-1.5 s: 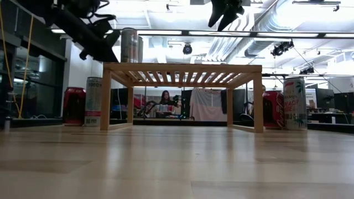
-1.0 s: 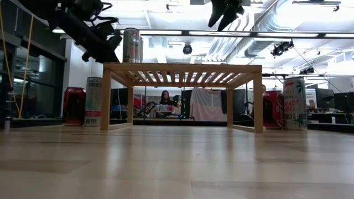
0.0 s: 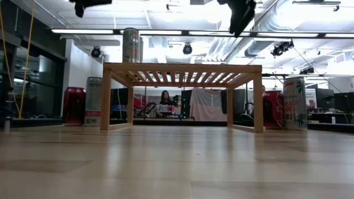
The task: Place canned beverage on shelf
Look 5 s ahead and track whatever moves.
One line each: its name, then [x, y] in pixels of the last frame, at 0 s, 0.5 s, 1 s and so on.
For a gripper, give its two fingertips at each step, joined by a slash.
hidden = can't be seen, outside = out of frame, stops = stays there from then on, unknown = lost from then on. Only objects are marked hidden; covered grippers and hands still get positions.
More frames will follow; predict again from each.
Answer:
robot's left gripper: [113, 3]/[113, 3] outside outside outside outside [128, 9]/[133, 2] [137, 14]/[148, 7] [135, 43]/[148, 37] [131, 45]/[144, 41] stops
robot's right gripper: [232, 34]/[236, 38] [242, 16]/[246, 23] [251, 3]/[255, 12] [251, 3]/[255, 12] [246, 4]/[255, 13] [238, 14]/[247, 20] [239, 23]/[246, 25] [238, 23]/[245, 27] [238, 23]/[245, 27] [236, 22]/[244, 26] [235, 21]/[244, 26]

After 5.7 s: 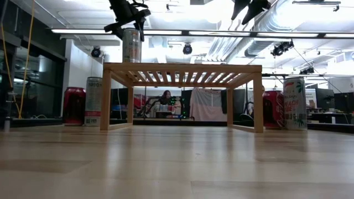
slim silver can: [134, 51] [138, 51] [141, 43] [141, 39] [138, 49] [138, 52] stops
robot's left gripper: [129, 46]/[142, 42] [134, 52]/[145, 48] [138, 33]/[148, 28] [135, 29]/[145, 24] [133, 45]/[144, 41] [134, 49]/[145, 46] [133, 49]/[145, 44] [133, 49]/[145, 44] stops

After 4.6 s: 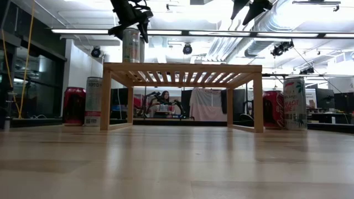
robot's left gripper: [132, 49]/[146, 43] [133, 49]/[149, 42] [137, 35]/[151, 25] [133, 17]/[146, 5] outside outside outside outside outside outside outside
robot's right gripper: [232, 20]/[243, 26] [232, 20]/[243, 26] [232, 20]/[243, 26] [232, 20]/[243, 26] [233, 21]/[243, 26] [235, 20]/[242, 26] [230, 13]/[238, 23] [258, 51]/[274, 51] [283, 72]/[304, 70] [280, 81]/[302, 81] [286, 89]/[308, 87]

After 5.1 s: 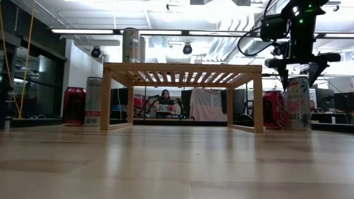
white peach drink can: [299, 103] [298, 95] [261, 35] [227, 20] [214, 34] [214, 39] stops
robot's left gripper: outside outside outside outside outside outside outside outside [172, 14]/outside [199, 40]/[206, 25] [213, 39]/[219, 22]
robot's right gripper: [286, 89]/[308, 87] [286, 79]/[303, 78] [262, 3]/[272, 13] outside/[225, 4] [209, 22]/[216, 28] [208, 22]/[216, 29] [204, 20]/[214, 29] outside/[216, 10] outside stops

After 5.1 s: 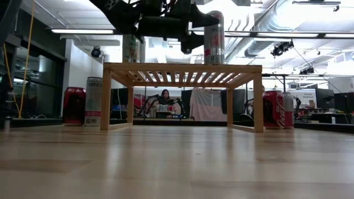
white peach drink can: [214, 39] [215, 37] [207, 33] [183, 24] [159, 15] [154, 18] [162, 30] [169, 40] stops
robot's left gripper: [215, 40]/[220, 23] [217, 35]/[224, 19] [218, 34]/[225, 23] outside outside [159, 18]/[163, 8] [172, 34]/[178, 27] [171, 37]/[178, 29] stops
robot's right gripper: outside outside outside outside outside outside/[191, 0] [171, 4]/[183, 18] [165, 17]/[179, 28] [165, 20]/[179, 32] [162, 7]/[176, 21] [165, 11]/[179, 21]

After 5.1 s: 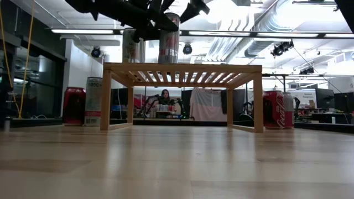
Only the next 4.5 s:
white peach drink can: [169, 39] [169, 40] [170, 40] [168, 31] [161, 28] [157, 36] [163, 37] [175, 26] [220, 26] [201, 13]
robot's left gripper: [171, 37]/[178, 30] [170, 38]/[178, 31] [171, 38]/[179, 29] [159, 5]/outside outside outside outside outside outside outside
robot's right gripper: [163, 13]/[177, 24] [160, 22]/[175, 31] [164, 23]/[175, 29] [175, 11]/[185, 17] [158, 9]/[169, 18] [157, 13]/[168, 21] [153, 27]/[165, 34] [168, 6]/[177, 12] [230, 6]/[239, 12] outside/[210, 1]

